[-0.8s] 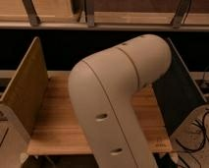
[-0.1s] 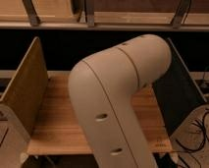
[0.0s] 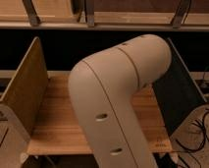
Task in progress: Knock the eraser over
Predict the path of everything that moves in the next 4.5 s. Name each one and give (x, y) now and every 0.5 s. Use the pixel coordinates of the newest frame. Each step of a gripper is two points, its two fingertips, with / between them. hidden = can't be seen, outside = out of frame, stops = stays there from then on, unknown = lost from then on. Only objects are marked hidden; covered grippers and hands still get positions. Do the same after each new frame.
robot's right gripper: (92, 114)/(106, 108) (92, 114)/(106, 108) (92, 114)/(106, 108) (97, 112)/(102, 110) (105, 110)/(106, 109) (104, 118)/(106, 117) (95, 126)/(96, 126) (82, 126)/(83, 126) (80, 115)/(81, 114) (81, 114)/(83, 112)

